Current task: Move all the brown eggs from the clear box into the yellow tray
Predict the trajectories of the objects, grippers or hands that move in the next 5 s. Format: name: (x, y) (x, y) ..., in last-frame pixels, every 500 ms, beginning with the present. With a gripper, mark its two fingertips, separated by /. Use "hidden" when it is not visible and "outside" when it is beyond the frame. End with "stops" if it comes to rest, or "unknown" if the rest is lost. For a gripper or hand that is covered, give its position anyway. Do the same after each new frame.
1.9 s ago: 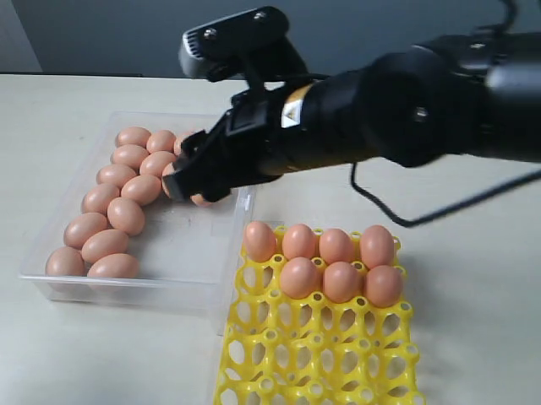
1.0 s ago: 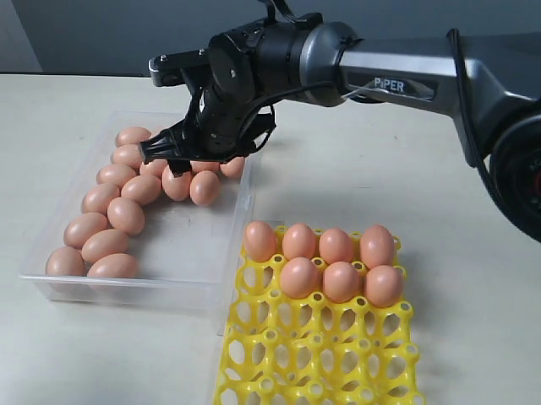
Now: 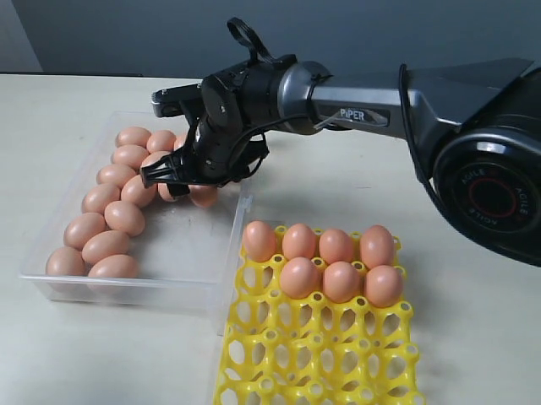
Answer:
brown egg: (204, 190) (204, 191) (205, 191) hidden (205, 161) (246, 224) (251, 255) (251, 258) (253, 267) (260, 268) (254, 263)
robot's right gripper: (179, 197)/(221, 185) (186, 202)/(225, 188) (192, 199)/(223, 188) (127, 151)/(167, 138) (213, 194)/(252, 175) (245, 258)/(278, 236) (240, 279)/(272, 257) (240, 280)/(272, 258) (238, 290)/(279, 262) (235, 217)/(270, 202) (258, 235)/(258, 235)

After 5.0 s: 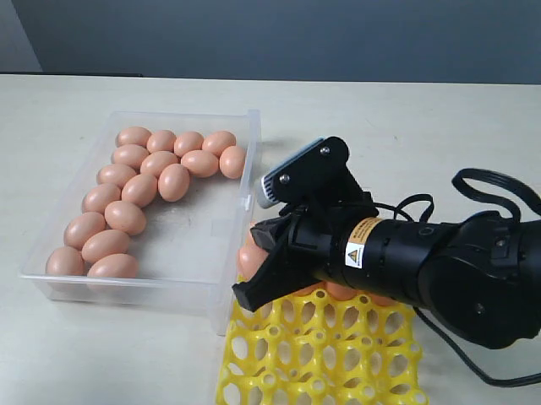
brown egg: (173, 182) (173, 182) (173, 182) (173, 182) (173, 182) (173, 182) (173, 181) (171, 180) (194, 180) (254, 184) (273, 220)
robot's right gripper: (258, 235)/(258, 235) (266, 272)/(266, 272) (252, 234)/(252, 234) (261, 246)/(261, 246) (177, 157)/(180, 154) (124, 170)/(171, 152) (151, 179)/(195, 175) (156, 188)/(189, 185) (124, 146)/(162, 139) (210, 148)/(249, 139) (257, 233)/(293, 220)

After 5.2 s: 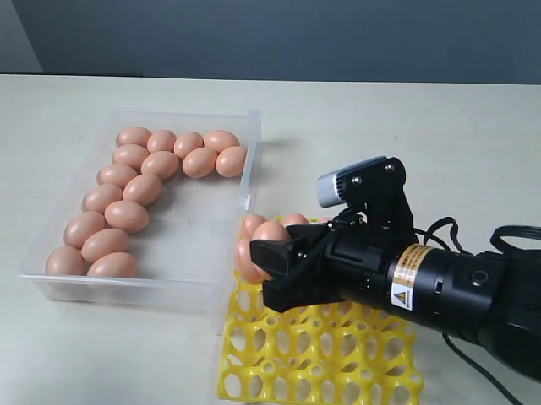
brown egg: (270, 242) (258, 266) (246, 290) (250, 283) (245, 291) (246, 293) (246, 295) (247, 298) stops
robot's right gripper: (253, 248)/(287, 234) (231, 285)/(263, 265) (229, 301)/(259, 280) (237, 289)/(268, 269) (226, 304)/(256, 283) (228, 316)/(266, 285) (268, 269)/(271, 267) (263, 255)/(263, 255) (269, 250)/(269, 250) stops

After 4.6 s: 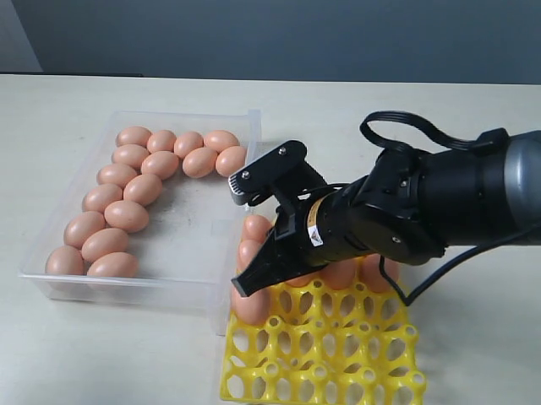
brown egg: (250, 302) (248, 302) (247, 301) (248, 298) (247, 292) stops
brown egg: (127, 216) (127, 216) (127, 216) (127, 216) (127, 216) (127, 216) (127, 216) (127, 216) (127, 216) (127, 216) (114, 220)
robot's right gripper: (273, 253)/(273, 252) (272, 254)/(272, 254) (256, 238)/(257, 238) (248, 300)/(249, 300) (250, 332)/(250, 332) (205, 244)/(206, 244) (176, 207)/(191, 195) (123, 220)/(152, 193) (111, 226)/(134, 198) (119, 231)/(140, 204) (71, 185)/(73, 184)

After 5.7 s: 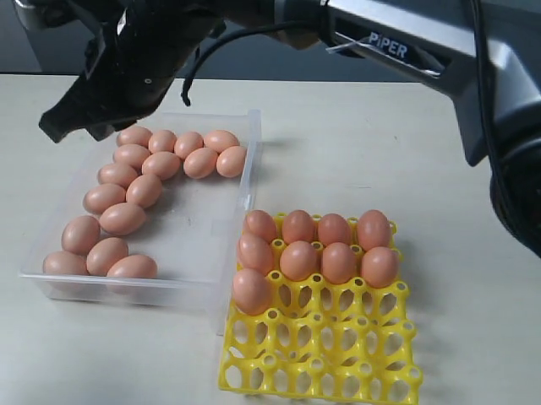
brown egg: (123, 219) (123, 218) (121, 215) hidden (190, 154) hidden hidden hidden hidden hidden (297, 296)
robot's right gripper: (92, 130)/(92, 130) (105, 229)/(133, 198) (116, 232)/(139, 202) (116, 236)/(136, 209) (137, 215)/(157, 188) (318, 229)/(322, 188) (320, 287)/(316, 241) (315, 315)/(305, 270) (317, 304)/(306, 259) (311, 299)/(302, 251) (314, 264)/(302, 214)

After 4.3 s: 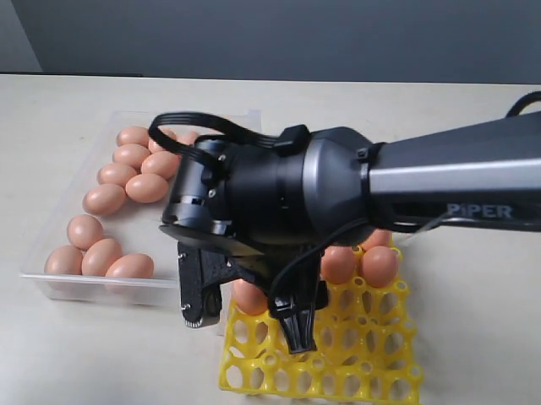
brown egg: (147, 187) (147, 187) (147, 187) (147, 187) (145, 188) (138, 190) (132, 192) (132, 194) (131, 196) stops
robot's right gripper: (314, 302)/(304, 256) (312, 304)/(302, 252) (230, 270)/(240, 218) (116, 165)/(152, 139) (127, 203)/(153, 174) (134, 215)/(158, 185) (136, 211)/(154, 186) (129, 175)/(132, 172) (101, 186)/(132, 159) (108, 201)/(136, 177) (104, 197)/(133, 177)

